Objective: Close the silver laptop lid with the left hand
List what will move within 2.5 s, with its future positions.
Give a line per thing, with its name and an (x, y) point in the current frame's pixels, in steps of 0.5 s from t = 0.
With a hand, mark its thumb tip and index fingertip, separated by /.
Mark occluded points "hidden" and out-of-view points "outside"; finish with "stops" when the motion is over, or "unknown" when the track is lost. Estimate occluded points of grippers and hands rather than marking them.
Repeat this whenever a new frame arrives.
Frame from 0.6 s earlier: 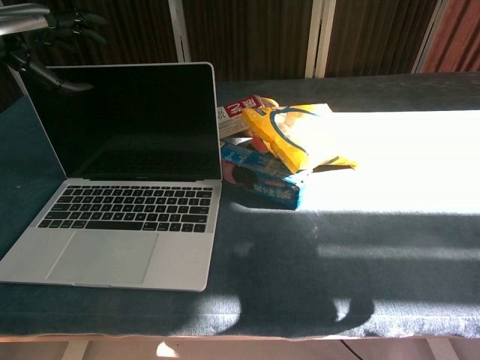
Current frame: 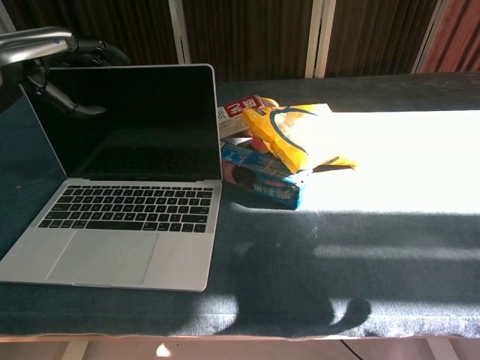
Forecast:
silver laptop: (120, 182) (117, 196) (112, 230) (113, 238) stops
left robot hand: (105, 110)/(129, 63) (79, 142)/(118, 88) (36, 243)/(95, 178) (25, 322)/(95, 244) (12, 349)/(89, 263) outside

